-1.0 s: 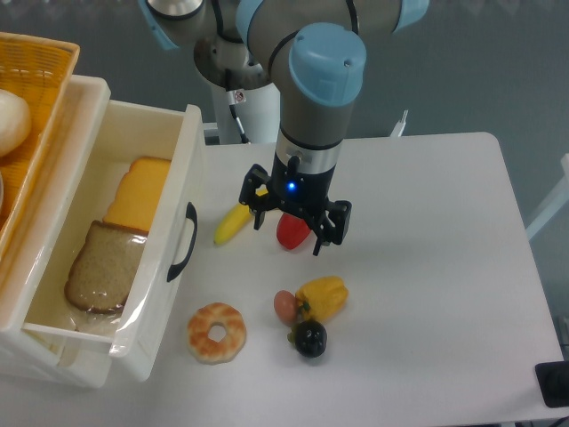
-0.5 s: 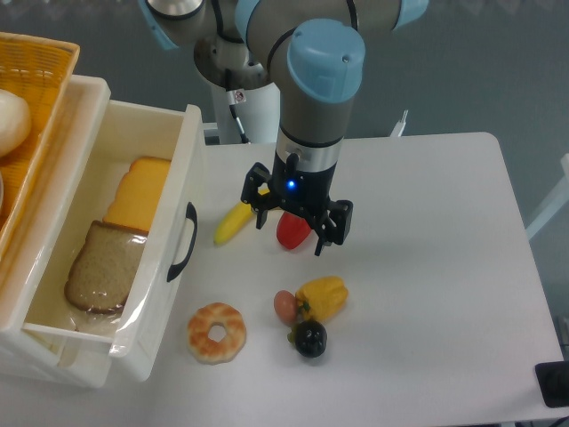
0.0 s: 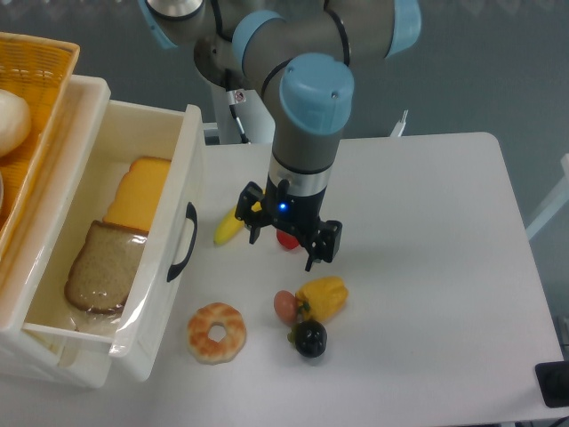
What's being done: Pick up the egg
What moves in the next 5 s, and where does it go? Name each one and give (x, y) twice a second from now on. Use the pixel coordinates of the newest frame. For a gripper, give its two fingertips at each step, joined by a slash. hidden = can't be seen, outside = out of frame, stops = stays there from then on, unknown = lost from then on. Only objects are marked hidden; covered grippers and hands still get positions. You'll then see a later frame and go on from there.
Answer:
brown egg: (285, 306) (285, 306) (285, 306) (285, 306) (285, 306) (287, 306) (290, 305) (295, 303) (297, 302) (290, 302) (287, 302)
yellow bell pepper: (322, 298) (322, 298) (322, 298) (322, 298) (324, 298) (336, 298) (343, 297) (345, 298) stops
gripper: (309, 267)/(258, 242) (289, 283)/(241, 256) (285, 296)/(241, 269) (281, 295)/(239, 270) (281, 295)/(240, 271) (312, 296)/(270, 275) (327, 301)/(283, 280) (318, 302)/(275, 282) (309, 299)/(267, 280) stops

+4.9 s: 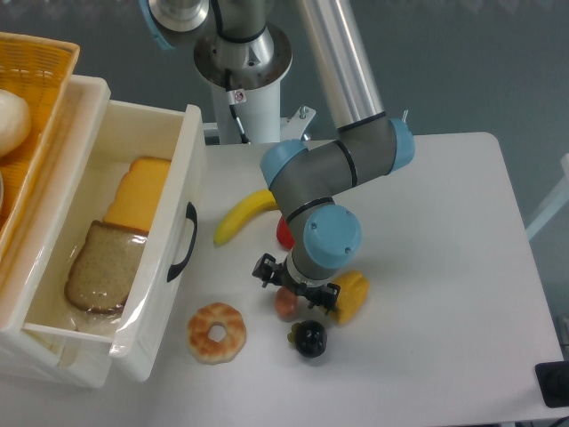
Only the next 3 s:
brown egg: (285, 302) (292, 303) (287, 303) (282, 302) (282, 302) (280, 296) (277, 290)
gripper: (310, 302)/(268, 283) (307, 307)/(264, 289) (306, 307)/(266, 290) (300, 304)/(269, 289) (291, 301)/(281, 296) (290, 302)/(283, 297) (288, 292)/(283, 286)

